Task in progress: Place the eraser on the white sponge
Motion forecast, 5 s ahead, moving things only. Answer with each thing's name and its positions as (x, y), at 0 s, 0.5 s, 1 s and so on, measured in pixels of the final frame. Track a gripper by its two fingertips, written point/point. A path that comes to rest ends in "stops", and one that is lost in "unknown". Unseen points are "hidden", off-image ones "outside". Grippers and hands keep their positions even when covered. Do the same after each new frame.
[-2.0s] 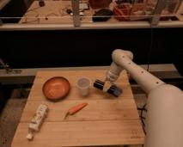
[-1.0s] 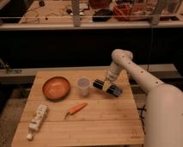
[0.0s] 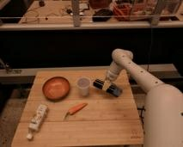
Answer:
robot's right gripper: (103, 89)/(104, 88) (103, 88)/(104, 88) (103, 88)/(104, 87) (104, 88)/(104, 87) (103, 88)/(104, 87) (103, 88)/(104, 87) (104, 88)/(104, 87) (104, 87)/(104, 87) (104, 87)/(105, 86) (105, 87)/(106, 85) (105, 87)/(106, 85)

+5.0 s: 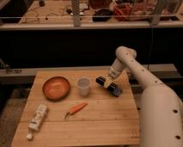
robot's right gripper: (105, 87)/(106, 85) (105, 87)/(106, 85) (106, 86)/(107, 84) (106, 87)/(108, 84) (106, 86)/(108, 84) (107, 86)/(108, 84) (106, 87)/(109, 84) stops

